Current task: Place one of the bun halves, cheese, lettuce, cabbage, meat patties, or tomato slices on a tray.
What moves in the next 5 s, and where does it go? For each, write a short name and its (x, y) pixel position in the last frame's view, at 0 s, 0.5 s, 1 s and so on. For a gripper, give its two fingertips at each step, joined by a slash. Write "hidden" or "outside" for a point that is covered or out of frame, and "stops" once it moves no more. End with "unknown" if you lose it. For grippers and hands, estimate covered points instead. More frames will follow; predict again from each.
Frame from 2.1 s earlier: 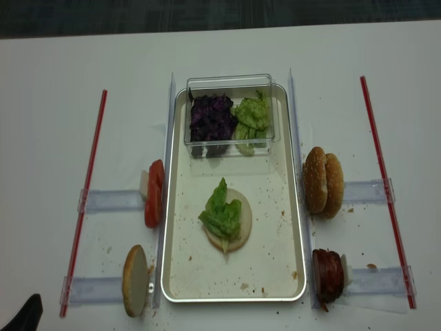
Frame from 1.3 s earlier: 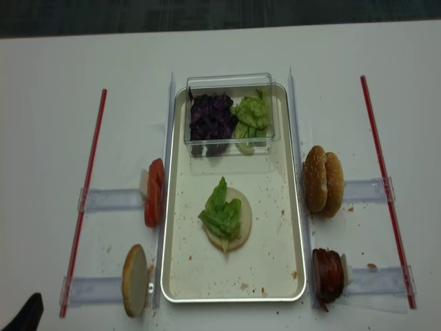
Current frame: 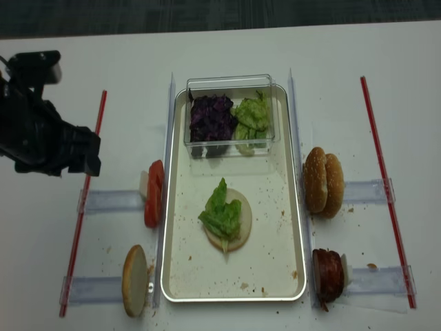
black robot gripper: (97, 176)/(84, 172) (110, 172)/(96, 167) (132, 177)/(120, 172) (168, 193)/(146, 186) (173, 195)/(141, 192) (177, 189)/(145, 186) (178, 191)/(148, 189) (173, 190)/(150, 189) (167, 189)/(151, 188) (161, 187)/(153, 187) (159, 185)/(153, 184)

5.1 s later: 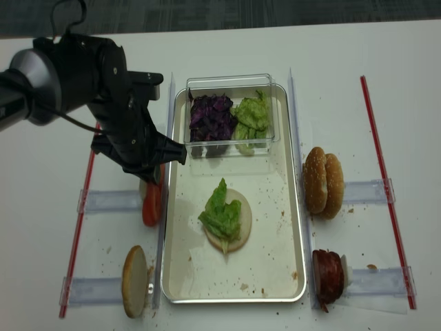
red tomato slice: (156, 189) (155, 184) (154, 179) (153, 174) (159, 172) (197, 187) (223, 186) (235, 190) (233, 206) (232, 211) (233, 218)
black robot gripper: (158, 184)/(153, 183) (157, 178)/(152, 177) (156, 172)/(151, 171) (155, 167)/(150, 166) (160, 167)/(155, 166) (197, 182)/(192, 182) (221, 179)/(216, 180) (233, 182)/(229, 184) (232, 197)/(228, 199) (231, 202)/(227, 204) (231, 208)/(227, 210)

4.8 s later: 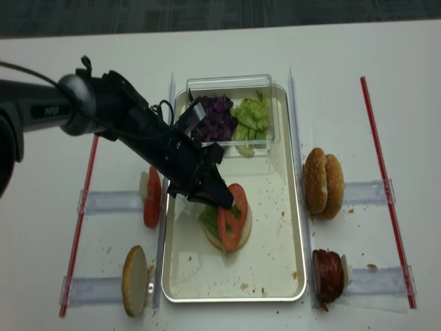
red tomato slice: (232, 217) (234, 219) (233, 221) (230, 218) (219, 205) stops
black robot gripper: (231, 207)/(227, 209) (231, 210)/(227, 212) (229, 212)/(225, 214) (226, 208)/(222, 211) (216, 193)/(212, 200) (217, 197)/(212, 204) (220, 205)/(213, 210) (226, 207)/(214, 211) (232, 208)/(213, 210) (236, 207)/(213, 208) (238, 198)/(210, 198)

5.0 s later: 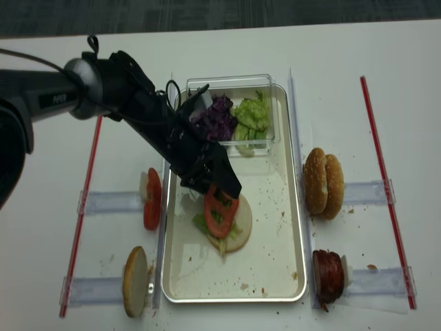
black robot gripper: (238, 197)/(210, 197) (235, 184)/(212, 185) (229, 172)/(205, 172) (205, 157)/(177, 151) (181, 142)/(150, 130) (164, 135)/(131, 120) (140, 128)/(106, 116) (111, 119)/(76, 113) (99, 106)/(61, 102) (79, 77)/(36, 73) (63, 101)/(21, 106)

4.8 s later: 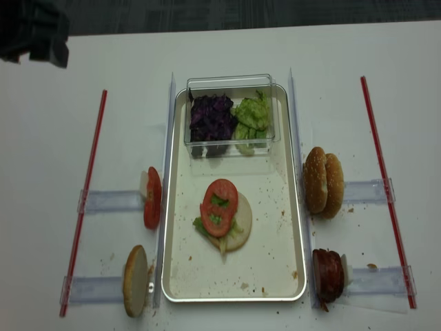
black robot gripper: (65, 68)/(18, 63) (56, 172)/(27, 197) (51, 248)/(38, 289) (49, 291)/(47, 319) (43, 298)/(45, 310) (37, 296)/(39, 307) (37, 296)/(39, 307) (37, 297)/(39, 307) (34, 294)/(36, 305) stops

